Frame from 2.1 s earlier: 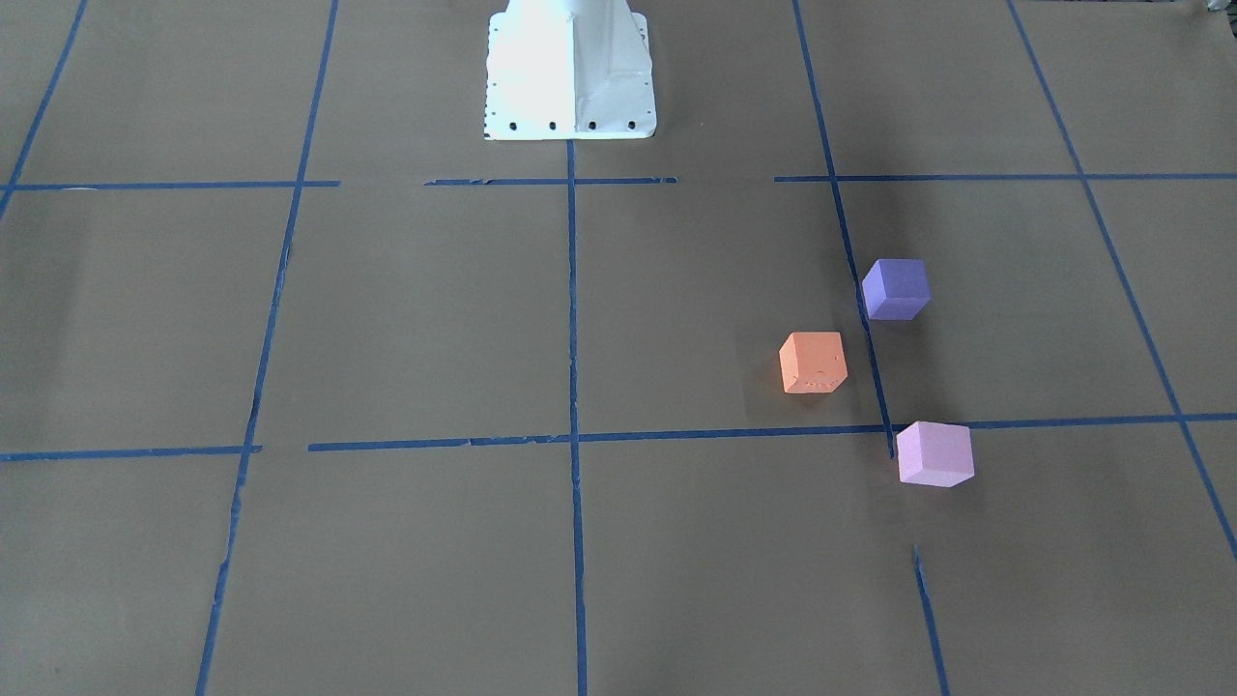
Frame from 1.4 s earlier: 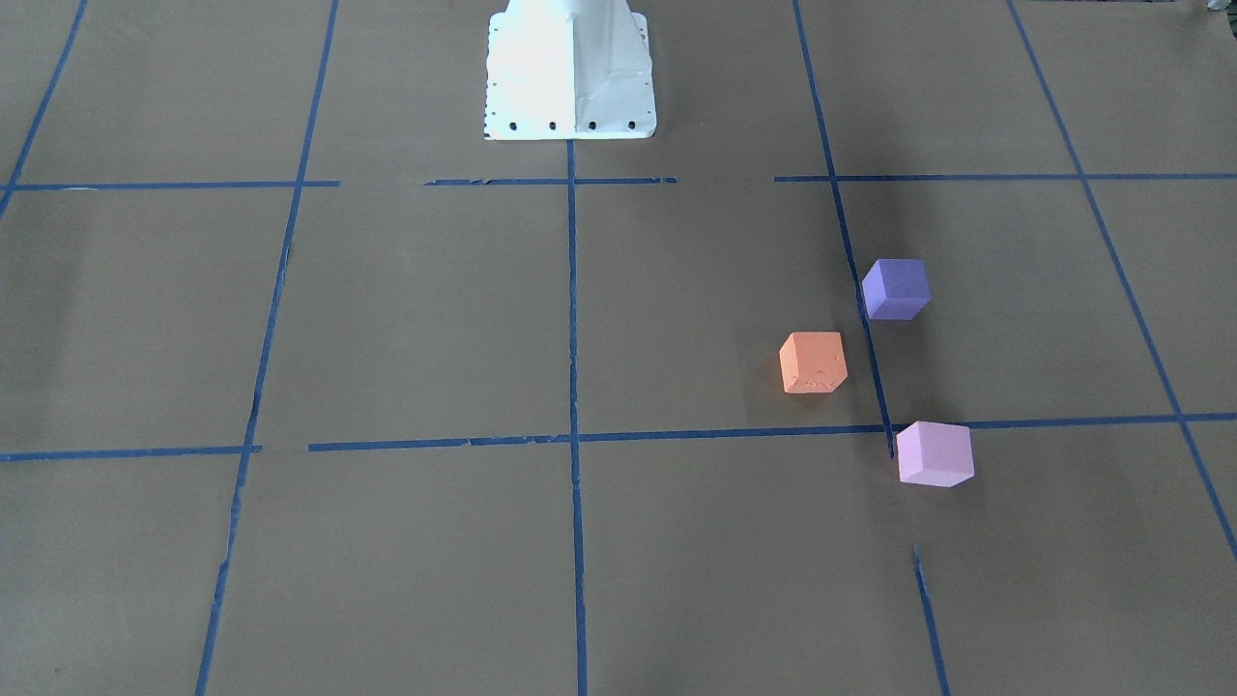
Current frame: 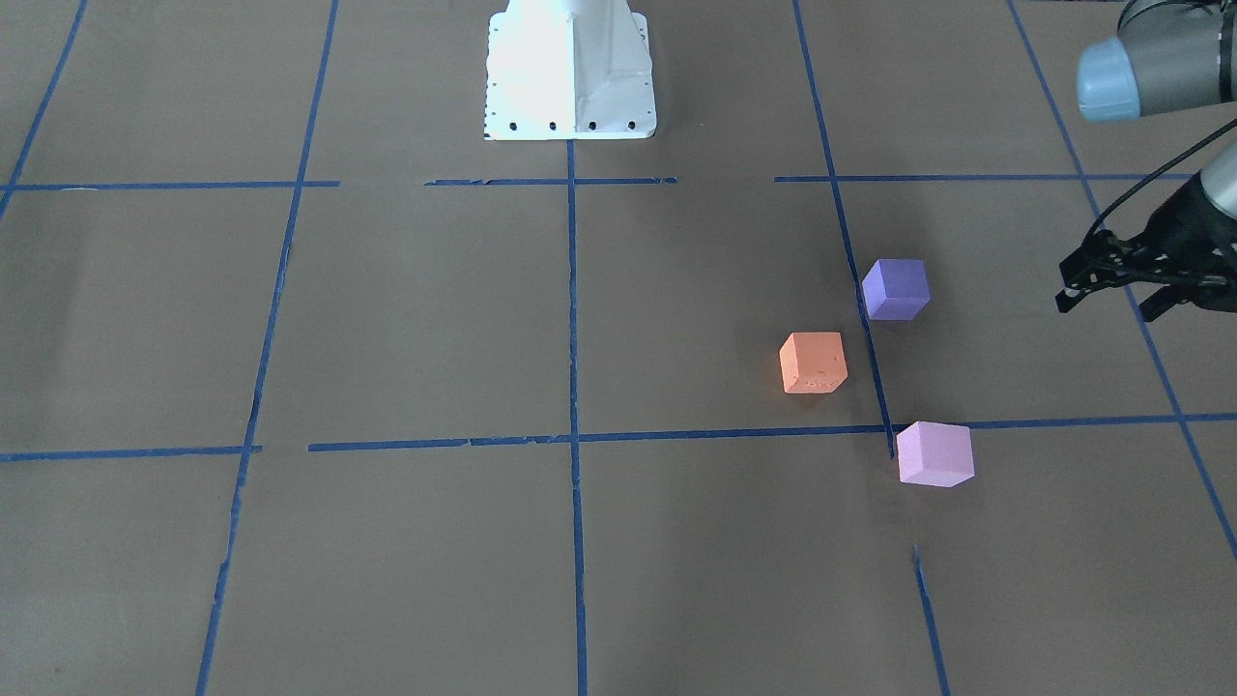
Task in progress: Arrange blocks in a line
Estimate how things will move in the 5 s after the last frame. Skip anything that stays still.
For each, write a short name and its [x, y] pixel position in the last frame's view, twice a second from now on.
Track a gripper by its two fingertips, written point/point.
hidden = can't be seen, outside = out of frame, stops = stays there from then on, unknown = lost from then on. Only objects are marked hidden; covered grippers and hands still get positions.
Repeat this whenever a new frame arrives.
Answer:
orange block: [814, 362] [814, 362] [814, 362] [814, 362] [814, 362] [814, 362] [814, 362] [816, 363] [824, 368] [859, 365] [908, 358]
robot's left gripper: [1136, 315]/[1059, 306] [983, 329]/[911, 324] [897, 353]/[832, 349] [865, 353]/[802, 356] [862, 349]/[799, 357] [851, 347]/[788, 354] [844, 347]/[783, 354] [834, 354]/[775, 360] [825, 361]/[784, 363] [905, 358]/[860, 358] [965, 330]/[921, 328]

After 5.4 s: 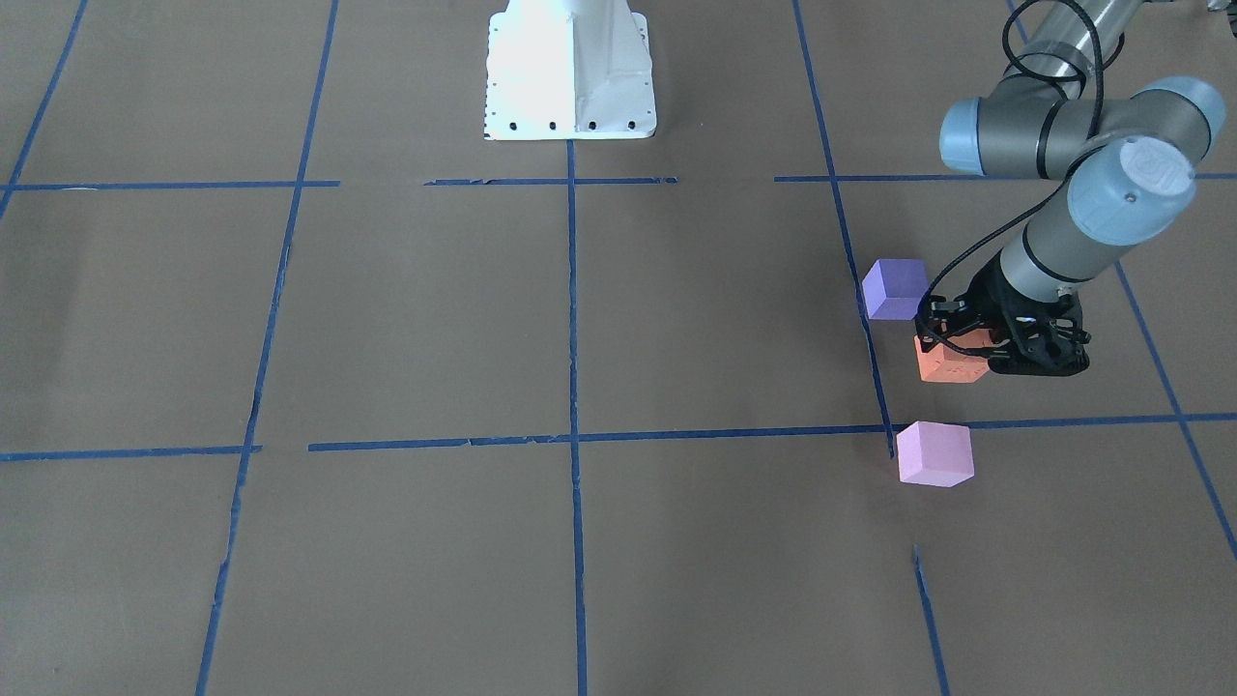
orange block: [951, 352] [943, 360] [936, 367] [929, 373] [925, 370] [921, 368] stops
robot's left gripper: [967, 346]/[924, 343] [963, 365]/[921, 363] [954, 372]/[913, 370] [942, 369]/[902, 369] [938, 367]/[898, 366] [934, 364]/[894, 363] [931, 362]/[892, 361] [941, 360]/[884, 359] [945, 359]/[883, 358] [952, 355]/[888, 352] [1005, 339]/[935, 340]

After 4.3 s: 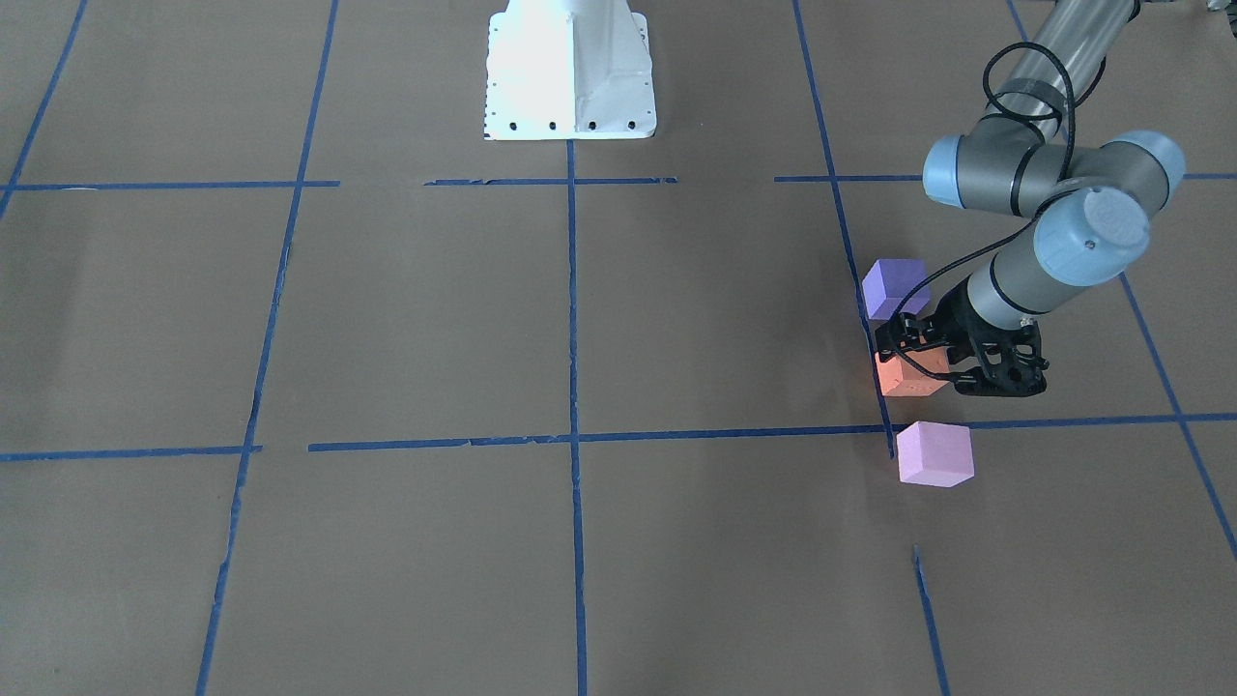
robot's left gripper: [945, 357]/[882, 355] [986, 346]/[918, 346] [1089, 340]/[1013, 342] outside/[1220, 310] outside outside outside outside outside outside outside

